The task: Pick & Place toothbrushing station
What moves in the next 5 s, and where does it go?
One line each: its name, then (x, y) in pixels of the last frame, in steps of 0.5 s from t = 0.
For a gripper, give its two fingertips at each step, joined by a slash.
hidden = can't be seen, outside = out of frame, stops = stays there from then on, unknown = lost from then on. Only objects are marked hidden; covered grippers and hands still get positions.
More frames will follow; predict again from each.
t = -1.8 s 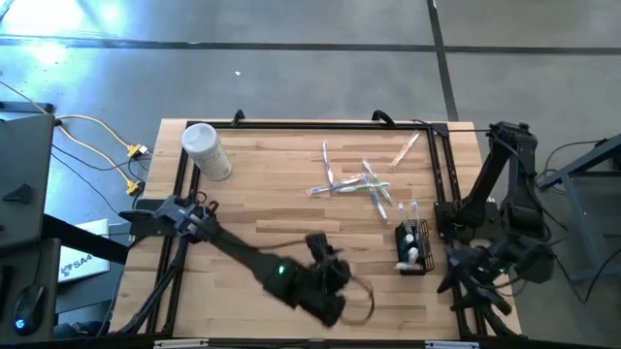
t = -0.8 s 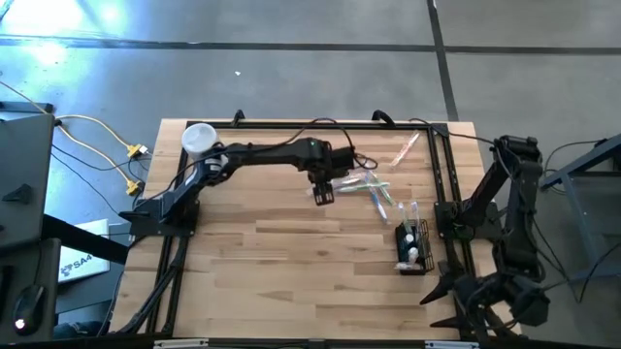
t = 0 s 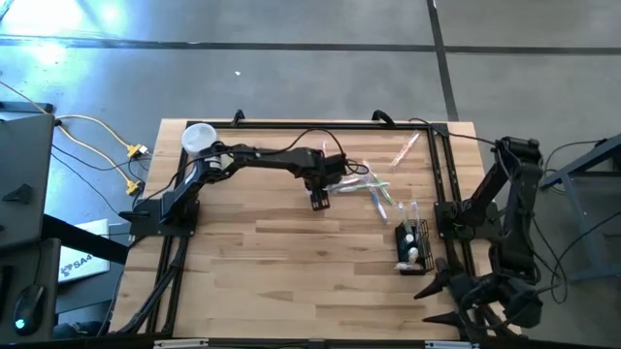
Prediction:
wrapped blue toothbrush: (335, 185) (335, 185) (340, 184) (342, 214) (355, 261) (361, 313) (363, 335) (370, 335) (372, 334) (374, 333) (379, 330)
wrapped green toothbrush: (363, 187) (363, 187) (363, 186) (373, 212) stops
robot's left gripper: (317, 186)/(319, 196) (313, 192)/(315, 197) (312, 196)/(312, 196) (321, 209)/(321, 209) (327, 249)/(327, 249) (358, 307)/(358, 307) (365, 331)/(365, 331) (372, 327)/(372, 327) (374, 320)/(374, 320) stops
robot's right gripper: (422, 320)/(414, 300) (413, 325)/(406, 305) (414, 328)/(406, 309) (410, 330)/(403, 310) (404, 328)/(398, 309) (397, 323)/(392, 304) (393, 321)/(389, 302) (372, 317)/(369, 298) (368, 320)/(364, 302) (368, 319)/(366, 309) (368, 318)/(367, 317)

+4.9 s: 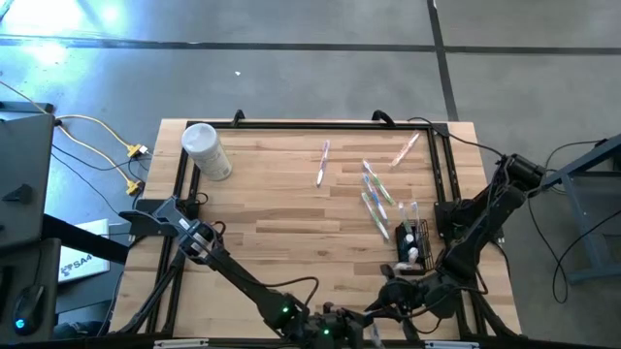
wrapped blue toothbrush: (375, 333) (396, 320) (418, 308) (431, 292) (436, 276) (433, 267) (426, 256) (421, 256) stops
robot's left gripper: (375, 320)/(375, 320) (374, 328)/(372, 327) (376, 327)/(368, 326) (372, 323)/(364, 324) (368, 321)/(360, 323) stops
robot's right gripper: (367, 317)/(367, 316) (370, 318)/(369, 317) (404, 315)/(404, 314) (445, 283)/(444, 282) (443, 273)/(443, 272) (439, 262)/(439, 261) (429, 251)/(428, 250) (423, 253)/(423, 252) (419, 247)/(419, 246) (418, 250)/(419, 247) (421, 251)/(422, 241)

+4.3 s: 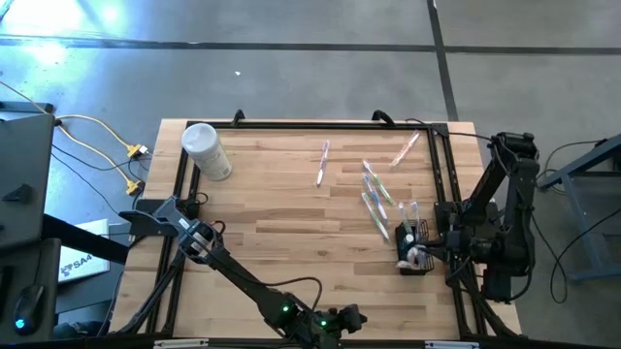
robot's left gripper: (367, 320)/(359, 323) (367, 320)/(359, 322) (367, 320)/(359, 322) (368, 317)/(360, 320) (364, 255)/(363, 262) (331, 193)/(334, 204) (319, 163)/(327, 168) (325, 164)/(333, 168) (319, 163)/(327, 168) stops
robot's right gripper: (418, 247)/(418, 246) (420, 253)/(421, 244) (422, 247)/(422, 240) (425, 253)/(424, 250) (444, 293)/(443, 293) (438, 308)/(438, 308) (430, 313)/(430, 313) stops

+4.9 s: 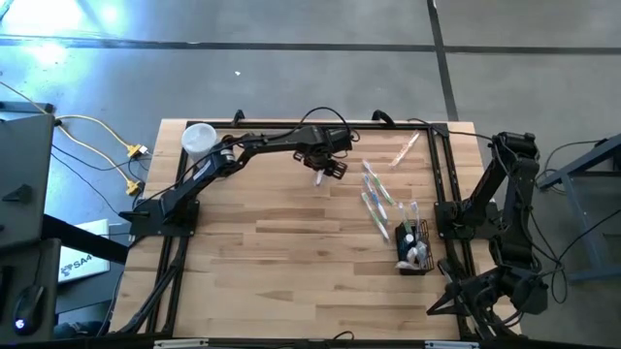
wrapped purple toothbrush: (323, 163) (322, 164) (322, 166) (323, 167) (354, 182) (374, 250) (383, 296) (382, 303) (379, 307) (383, 300) (388, 300)
robot's left gripper: (316, 167)/(325, 171) (315, 166)/(324, 169) (315, 166)/(315, 167) (320, 172)/(320, 172) (340, 192)/(341, 192) (378, 271)/(378, 271) (377, 294)/(377, 295) (373, 305)/(373, 305) (372, 307)/(372, 307) (374, 301)/(374, 301) (375, 297)/(375, 297)
robot's right gripper: (428, 315)/(428, 315) (426, 317)/(426, 317) (426, 317)/(426, 317) (428, 320)/(427, 319) (426, 317)/(426, 317) (424, 313)/(424, 313) (423, 327)/(422, 327) (411, 330)/(407, 324) (391, 307)/(387, 290) (393, 311)/(387, 295) (385, 309)/(384, 307)

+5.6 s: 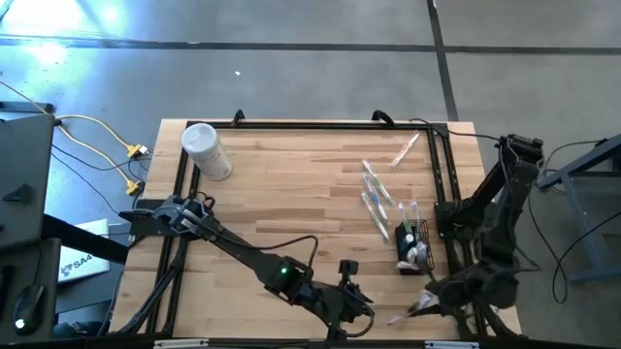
wrapped purple toothbrush: (410, 309) (432, 269) (434, 254) (430, 254) (428, 256) stops
robot's left gripper: (374, 302)/(373, 308) (374, 297)/(372, 314) (372, 296)/(371, 314) (370, 295)/(369, 313) (368, 295)/(367, 312) (369, 293)/(369, 310) (368, 295)/(368, 313) (367, 297)/(367, 314) (365, 295)/(365, 312) (360, 292)/(358, 309) (348, 258)/(349, 275)
robot's right gripper: (410, 317)/(409, 317) (431, 275)/(431, 274) (430, 254)/(430, 253) (425, 255)/(425, 254) (423, 254)/(424, 253) (423, 256)/(423, 255) (422, 262)/(424, 255) (425, 263)/(429, 251) (429, 250)/(429, 239) (445, 237)/(443, 218) (440, 147)/(446, 132)

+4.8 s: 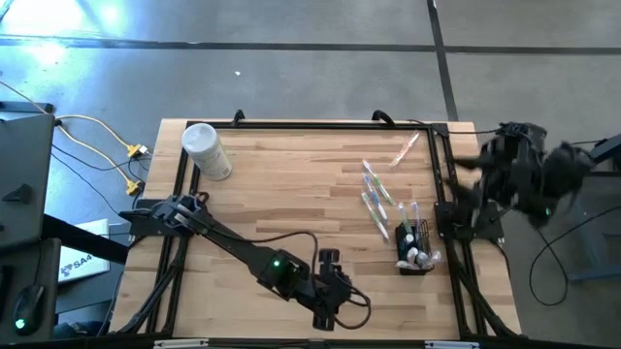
robot's left gripper: (351, 281)/(350, 298) (338, 223)/(341, 238) (327, 172)/(332, 185) (320, 156)/(323, 169) (307, 143)/(309, 155) (317, 129)/(317, 139) (325, 138)/(323, 147) (319, 156)/(315, 163) (316, 171)/(307, 176) (308, 172)/(298, 180) (306, 183)/(295, 192)
robot's right gripper: (438, 182)/(442, 165) (428, 155)/(436, 138) (418, 123)/(432, 112) (417, 89)/(432, 81) (417, 84)/(428, 77) (381, 133)/(390, 124) (401, 132)/(412, 129) (392, 141)/(403, 139) (399, 147)/(406, 147) (400, 146)/(412, 145) (399, 148)/(412, 150)

